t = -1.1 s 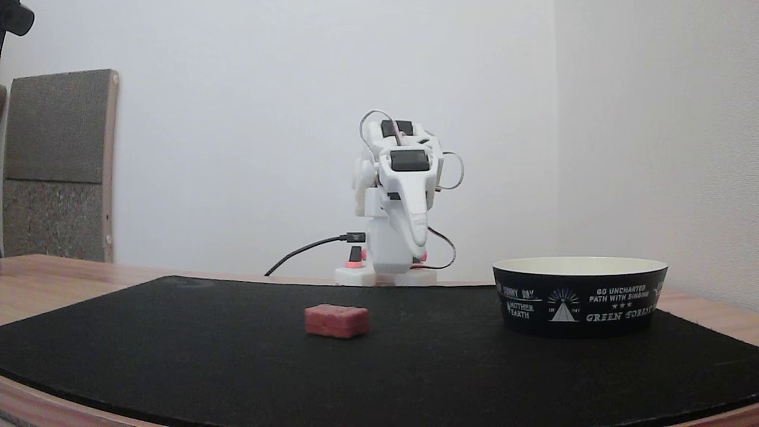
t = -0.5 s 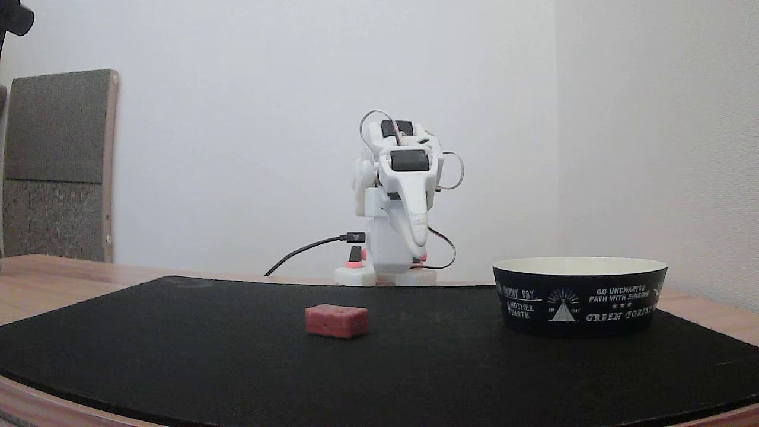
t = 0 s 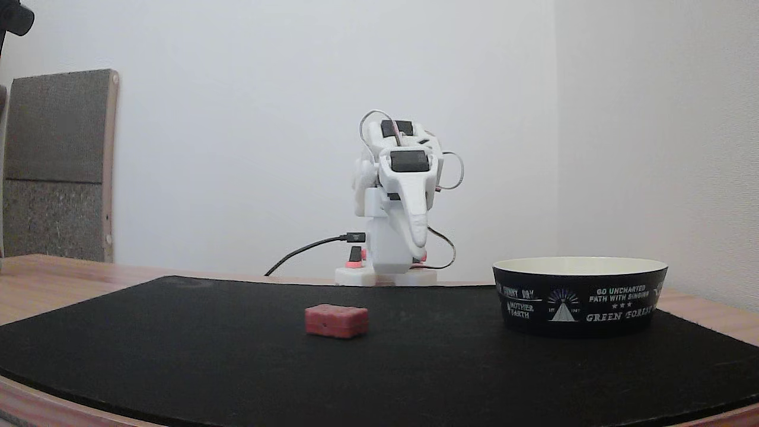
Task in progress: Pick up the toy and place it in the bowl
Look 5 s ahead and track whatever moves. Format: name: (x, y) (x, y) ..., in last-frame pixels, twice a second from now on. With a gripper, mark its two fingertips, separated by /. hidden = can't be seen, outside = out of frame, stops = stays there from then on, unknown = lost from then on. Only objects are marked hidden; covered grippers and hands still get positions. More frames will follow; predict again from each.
red toy block: (337, 321) (337, 321) (337, 321) (337, 321) (337, 321) (336, 321) (335, 321) (338, 293) hidden hidden hidden
white robot gripper: (421, 246)/(420, 256) (421, 246)/(420, 256) (413, 210)/(411, 257) (386, 229)/(394, 274) (350, 298)/(375, 301) (330, 339)/(359, 321) (333, 339)/(350, 327) (335, 311)/(349, 301) (406, 244)/(406, 255) (494, 170)/(478, 205) (551, 121)/(524, 173)

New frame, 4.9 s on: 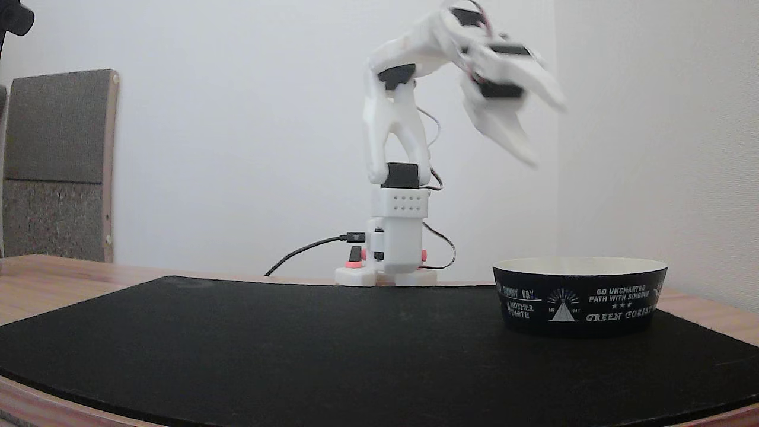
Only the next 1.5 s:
white robot gripper: (565, 110)/(535, 166) (499, 165)/(481, 203) (433, 220)/(428, 240) (411, 246)/(411, 257)

